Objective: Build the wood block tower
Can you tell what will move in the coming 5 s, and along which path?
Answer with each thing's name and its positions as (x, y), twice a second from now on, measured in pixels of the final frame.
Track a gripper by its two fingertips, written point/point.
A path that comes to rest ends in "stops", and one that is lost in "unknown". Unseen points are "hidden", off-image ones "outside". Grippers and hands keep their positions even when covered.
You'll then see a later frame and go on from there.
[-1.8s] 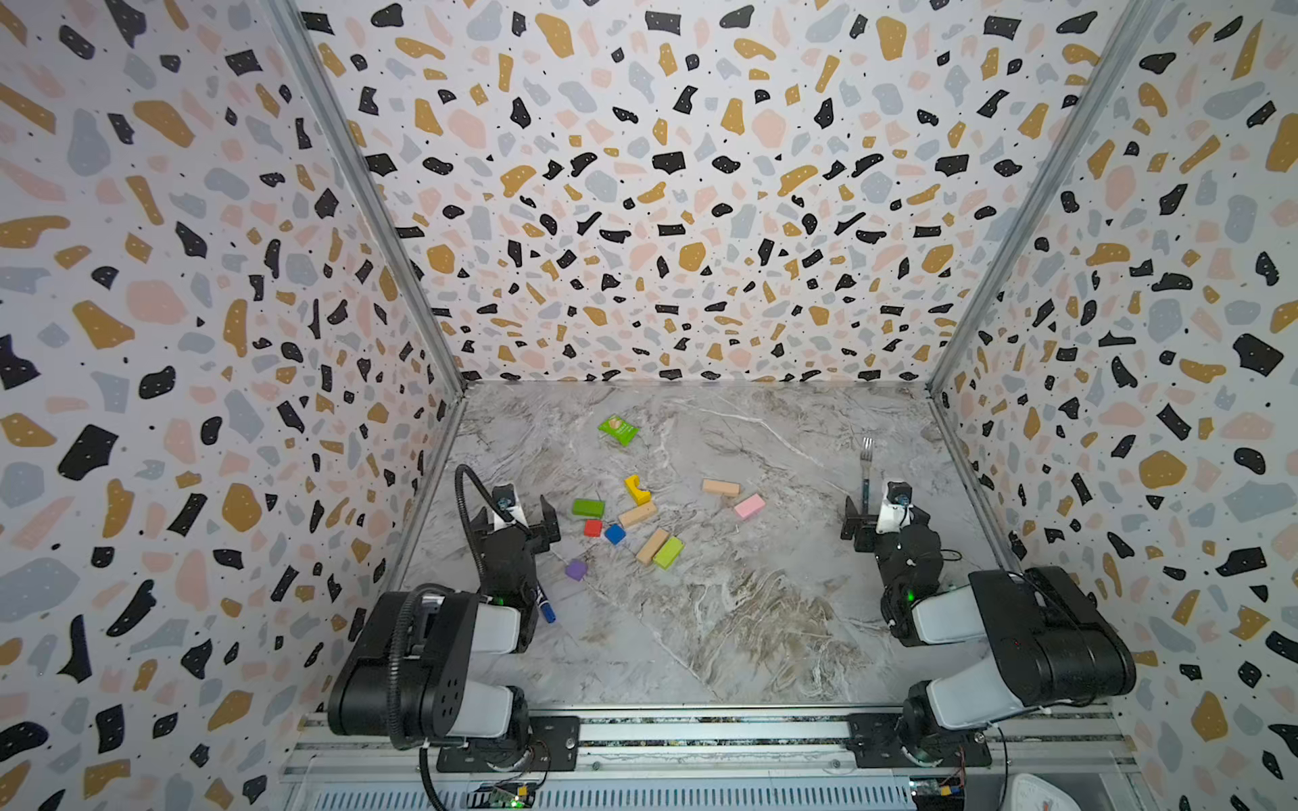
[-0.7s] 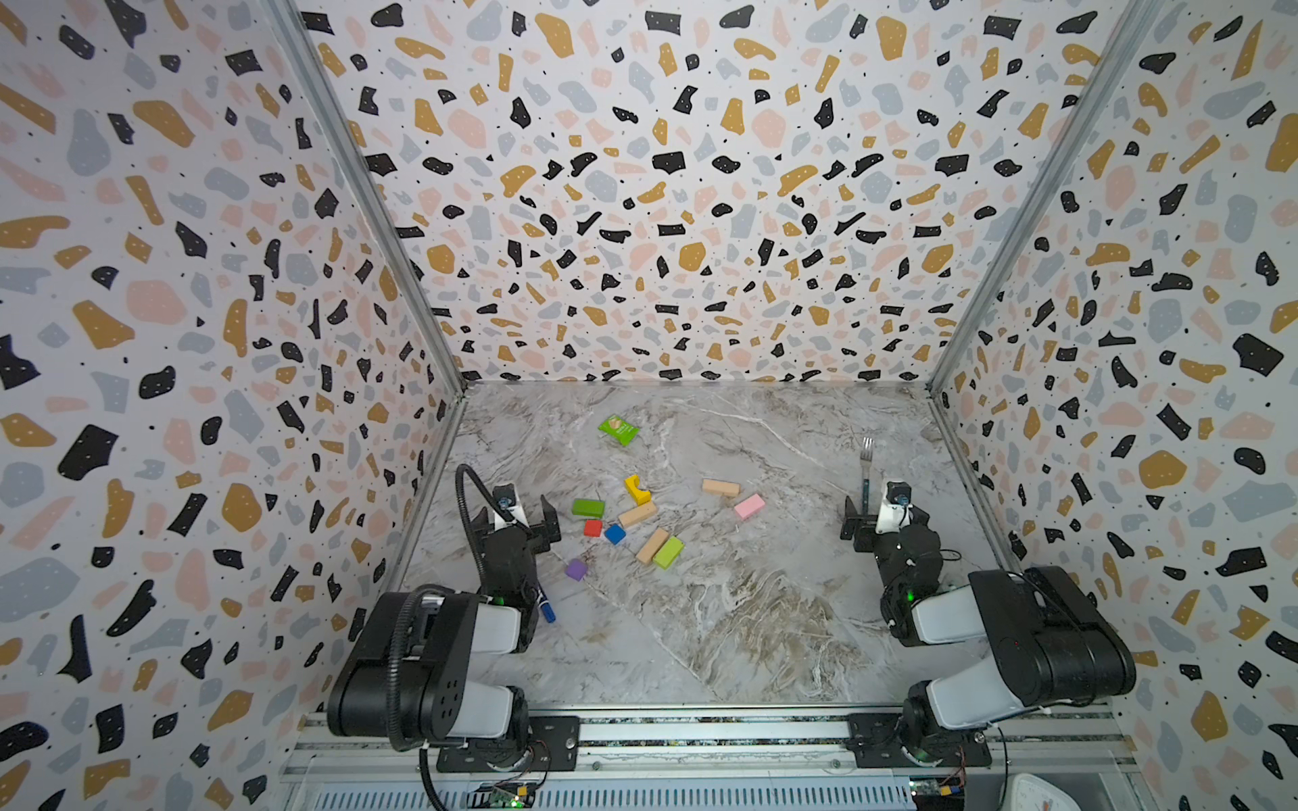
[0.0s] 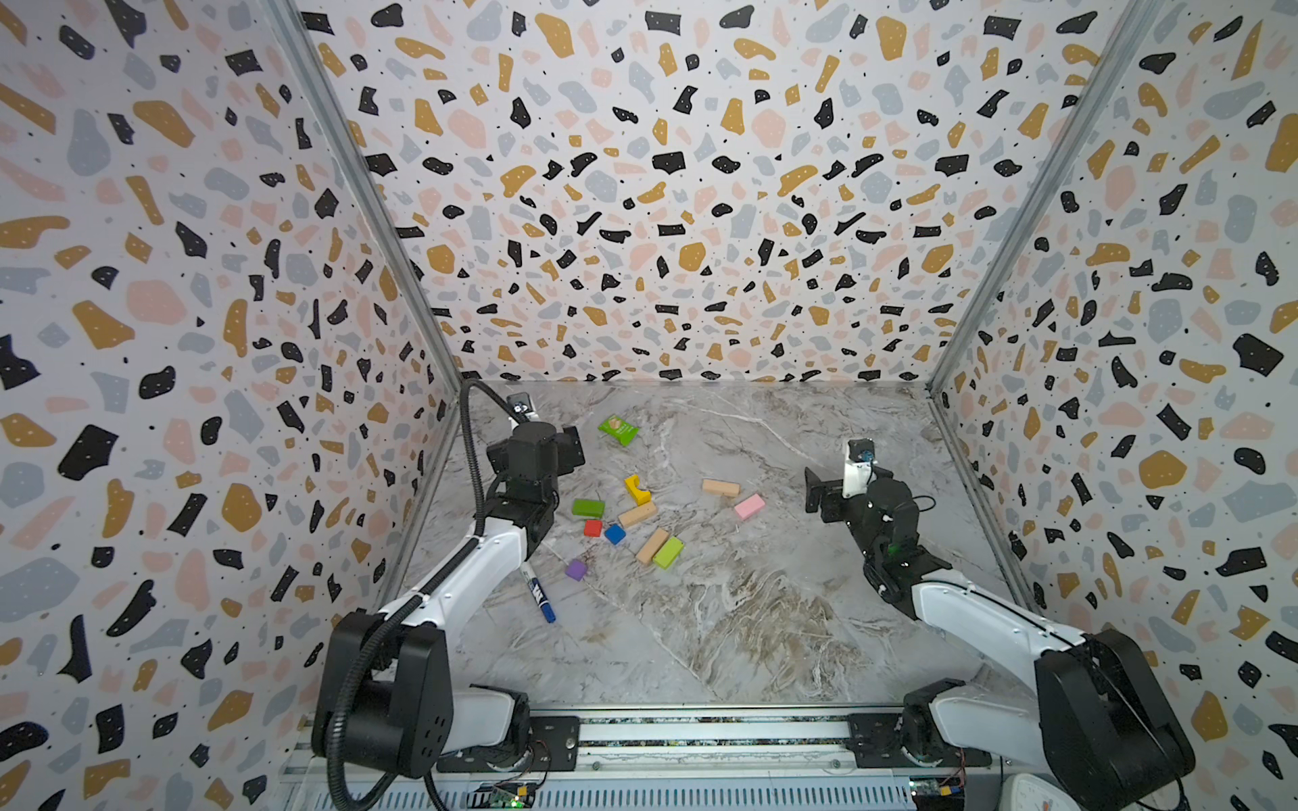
robot's left gripper: (509, 437)/(563, 425) (563, 464)/(612, 460) (583, 481)/(630, 483) (592, 477)/(637, 479) (587, 474)/(632, 474) stops
robot's right gripper: (806, 470)/(857, 465) (755, 489)/(800, 482) (725, 529)/(766, 515) (676, 567)/(707, 537) (657, 569)/(684, 536) (655, 571)/(680, 539) (654, 568)/(674, 541) (656, 565)/(674, 542) (648, 565)/(672, 534) (637, 564)/(662, 530) (623, 564)/(655, 532)

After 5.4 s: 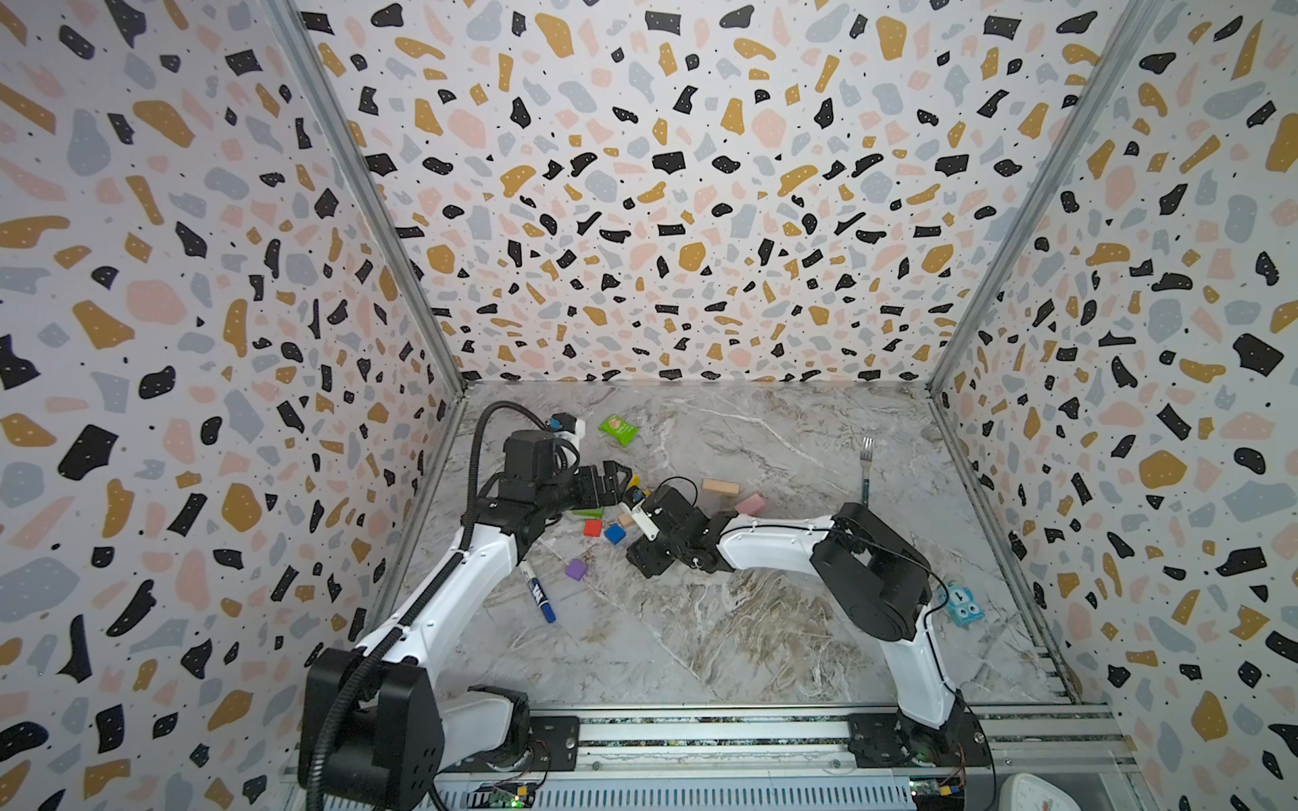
robot's left gripper: (585, 473)/(629, 471) (587, 475)/(630, 473) (588, 477)/(631, 474) (608, 480)/(648, 480) stops
robot's right gripper: (630, 556)/(655, 533) (632, 551)/(660, 529) (676, 498)/(710, 491) (720, 522)/(756, 520) (738, 530)/(774, 531) (740, 531)/(776, 532) (736, 531)/(779, 532) (728, 506)/(773, 506) (705, 471)/(749, 473) (697, 481)/(739, 485) (697, 485)/(738, 489)

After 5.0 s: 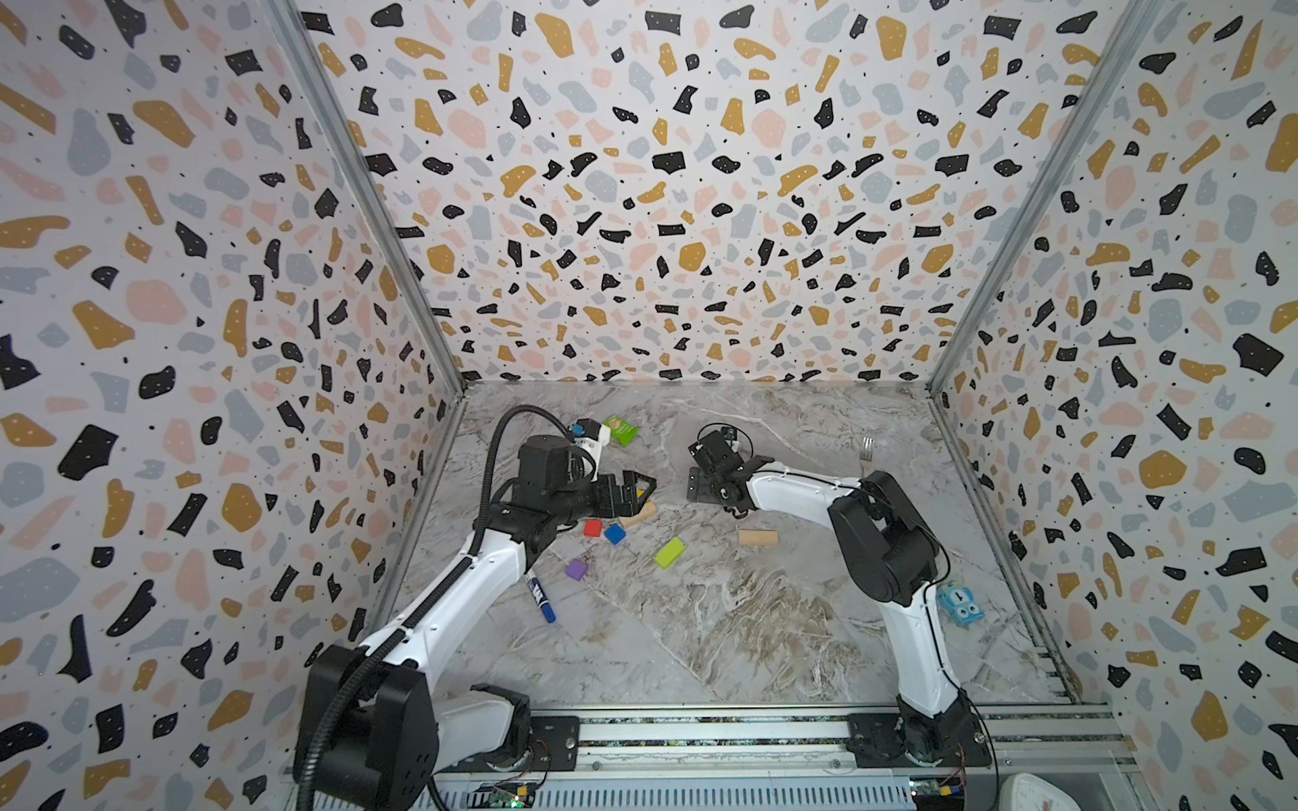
robot's right gripper: (697, 485)/(738, 489) (701, 483)/(737, 487) (704, 483)/(739, 486) (706, 462)/(743, 466) (736, 504)/(775, 505) (744, 552)/(784, 552) (739, 564)/(777, 565) (739, 555)/(776, 558) (740, 550)/(778, 552) stops

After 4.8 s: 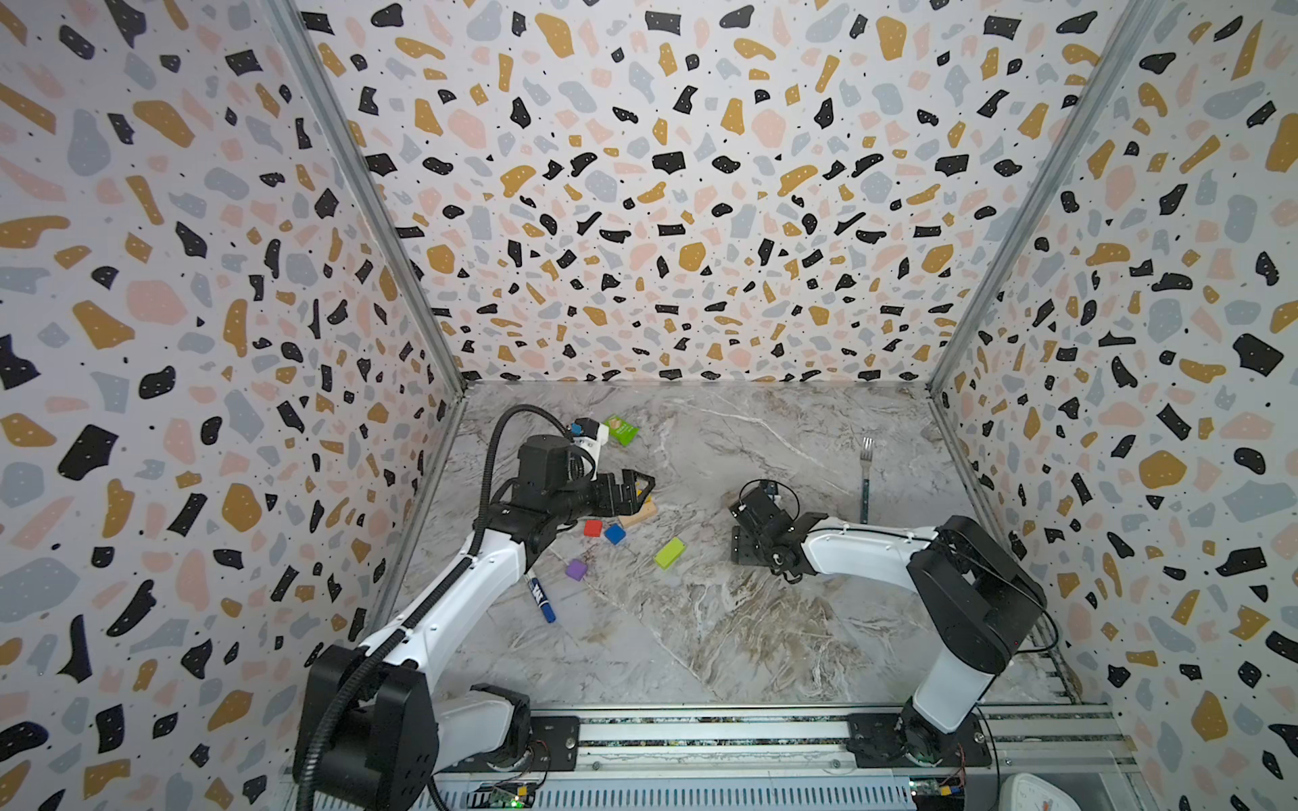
robot's right gripper: (739, 545)/(777, 548) (739, 544)/(778, 546) (739, 543)/(779, 546) (738, 543)/(779, 546) (738, 543)/(779, 546) (736, 544)/(777, 546) (736, 544)/(777, 546) (734, 544)/(775, 546) (737, 545)/(781, 547) (718, 526)/(765, 519) (672, 526)/(710, 509)

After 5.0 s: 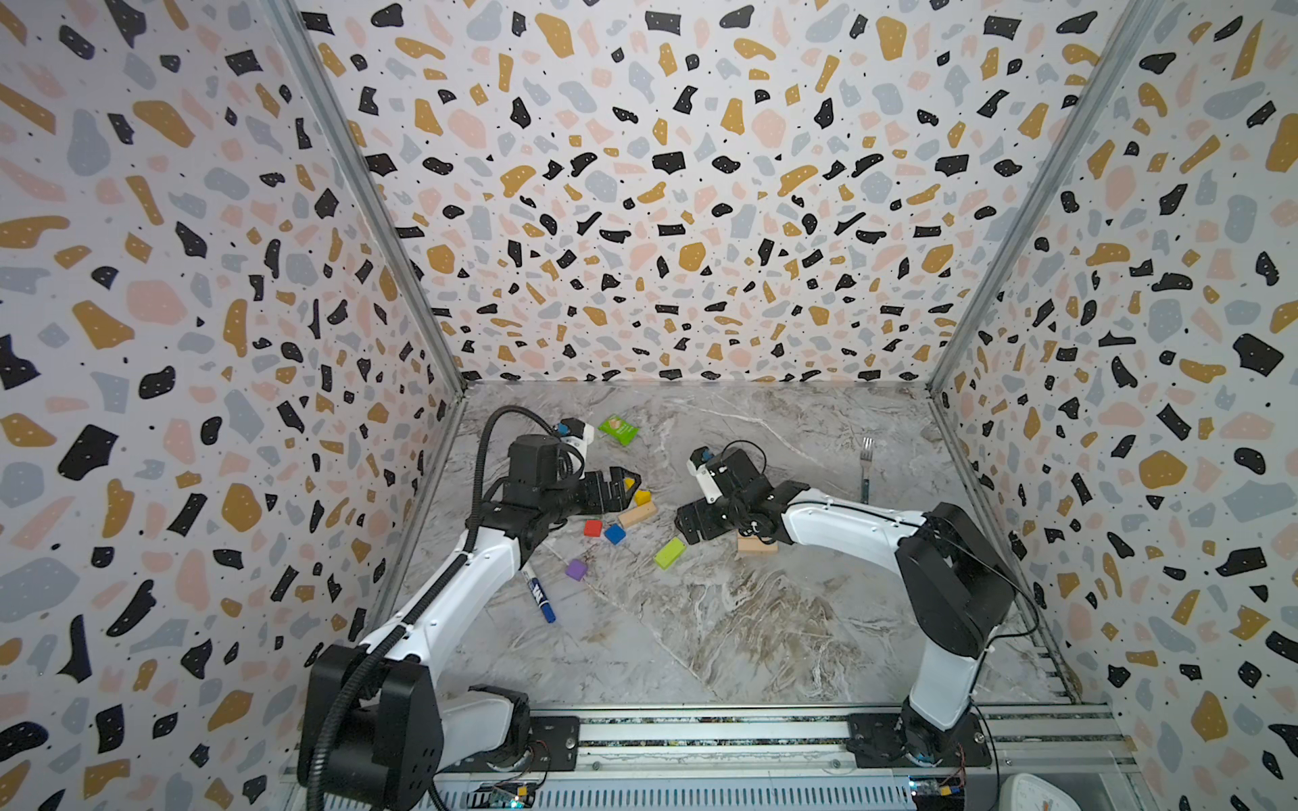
robot's right gripper: (675, 524)/(713, 508) (633, 526)/(667, 503) (625, 527)/(659, 503) (616, 527)/(654, 504) (621, 514)/(659, 499) (625, 515)/(662, 501) (636, 517)/(669, 504) (675, 496)/(712, 491) (722, 525)/(762, 523) (746, 564)/(786, 564) (741, 572)/(781, 574)

